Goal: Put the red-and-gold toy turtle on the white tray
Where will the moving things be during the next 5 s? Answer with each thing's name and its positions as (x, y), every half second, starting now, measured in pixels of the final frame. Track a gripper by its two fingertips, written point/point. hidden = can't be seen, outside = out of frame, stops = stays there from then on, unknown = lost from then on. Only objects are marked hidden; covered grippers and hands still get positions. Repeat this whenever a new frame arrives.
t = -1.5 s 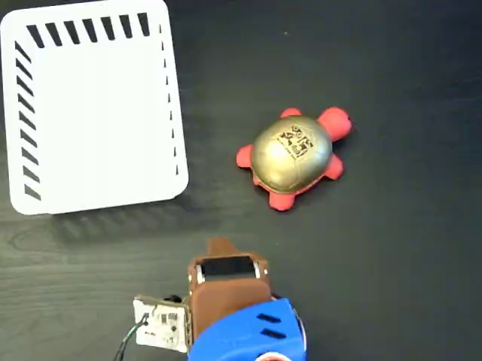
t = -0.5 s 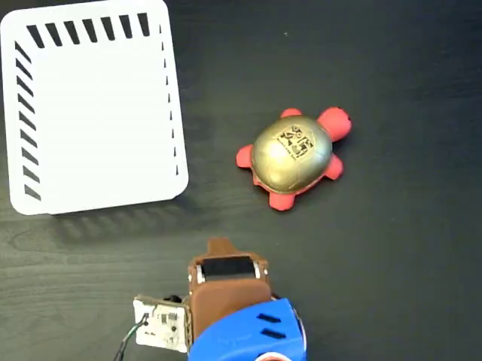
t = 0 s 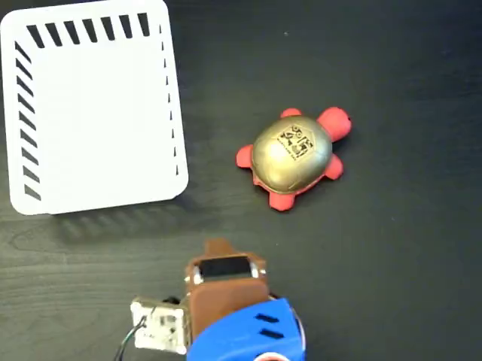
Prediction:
brown robot gripper: (213, 241)/(219, 240) (220, 210)/(227, 209) (227, 180)/(236, 178) (242, 151)/(253, 153) (272, 127)/(290, 137) (277, 113)/(315, 150) (274, 107)/(321, 167) (273, 122)/(317, 179) (277, 128)/(313, 181) stops

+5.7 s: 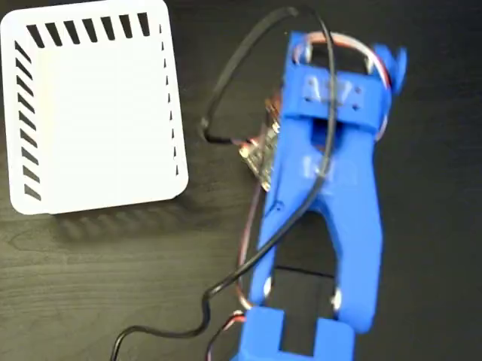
red-and-gold toy turtle: (304, 139) (277, 98) (206, 77) (114, 85) (89, 110) (90, 111) (92, 105) (93, 100) stops
brown robot gripper: (286, 113)/(323, 167) (259, 69)/(294, 129) (191, 45)/(219, 109) (106, 51)/(120, 118) (84, 80)/(91, 143) (85, 80)/(91, 143) (86, 69)/(93, 141) (85, 59)/(93, 135) (103, 28)/(114, 85) (153, 98)/(163, 126) (212, 207)/(221, 205)

